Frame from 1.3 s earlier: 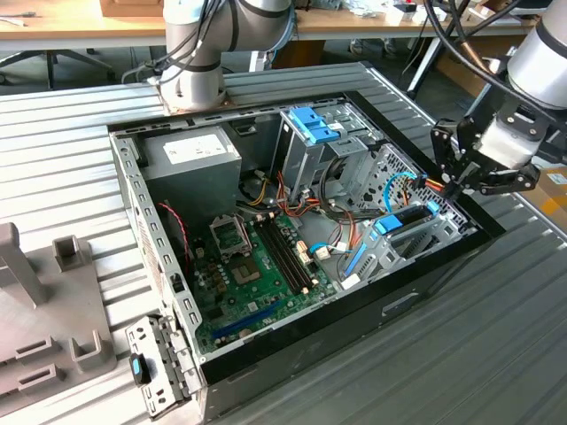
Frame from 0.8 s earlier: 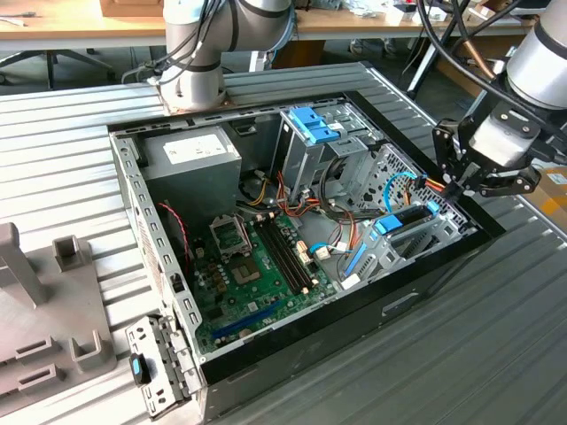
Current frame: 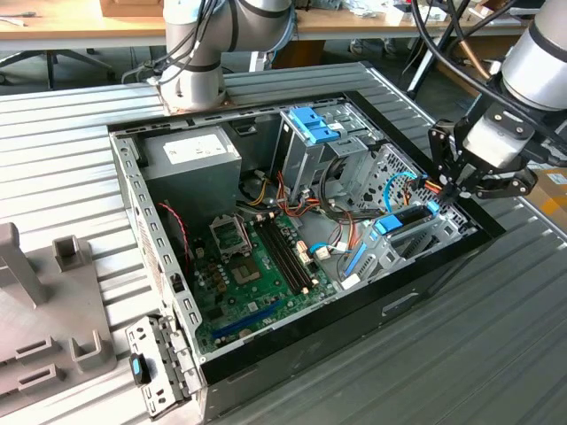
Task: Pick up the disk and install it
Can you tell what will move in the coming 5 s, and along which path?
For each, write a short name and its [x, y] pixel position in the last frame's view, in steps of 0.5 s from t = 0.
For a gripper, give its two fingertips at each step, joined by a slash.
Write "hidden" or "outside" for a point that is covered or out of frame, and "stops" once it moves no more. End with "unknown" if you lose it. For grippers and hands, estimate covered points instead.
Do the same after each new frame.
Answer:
black SATA power connector with wires: [444, 194] [441, 194] [438, 194] [436, 195] [433, 195] [429, 195] [428, 196] [425, 197] [422, 198] stops
gripper: [445, 194]/[450, 197] [442, 195]/[447, 199] [438, 194]/[442, 197] [436, 193]/[440, 197] [435, 194]/[439, 197] [432, 194]/[436, 198] [431, 195]/[435, 199] [427, 196]/[431, 200] [425, 199]/[429, 202] stops

